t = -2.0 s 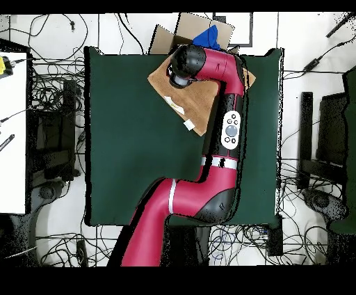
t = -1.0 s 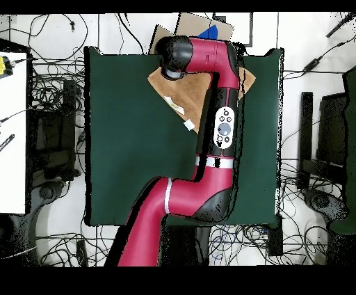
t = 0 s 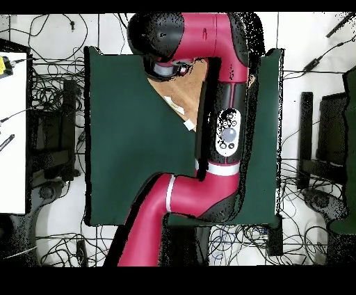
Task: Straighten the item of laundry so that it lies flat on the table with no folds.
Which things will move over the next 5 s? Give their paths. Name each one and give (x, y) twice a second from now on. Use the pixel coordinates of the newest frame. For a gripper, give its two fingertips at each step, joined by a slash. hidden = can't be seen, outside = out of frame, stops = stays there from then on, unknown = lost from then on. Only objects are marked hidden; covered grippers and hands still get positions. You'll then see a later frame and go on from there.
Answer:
gripper: (162, 69)/(175, 71) (167, 64)/(180, 66) (174, 53)/(187, 55) (181, 45)/(194, 48) (184, 44)/(197, 48) (187, 48)/(198, 52) (188, 52)/(200, 56) (190, 59)/(202, 61) (192, 59)/(203, 61) (193, 62)/(203, 64) (192, 66)/(203, 68)

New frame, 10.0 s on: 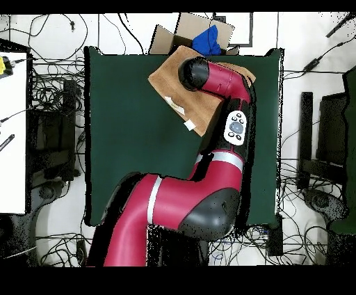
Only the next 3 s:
tan towel: (199, 87) (199, 87) (199, 87) (199, 88) (201, 91) (205, 96) (207, 100)
gripper: (193, 67)/(203, 69) (193, 67)/(203, 70) (192, 67)/(202, 70) (188, 72)/(198, 74) (194, 80)/(204, 83) (203, 92)/(212, 96) (209, 108)/(218, 112)

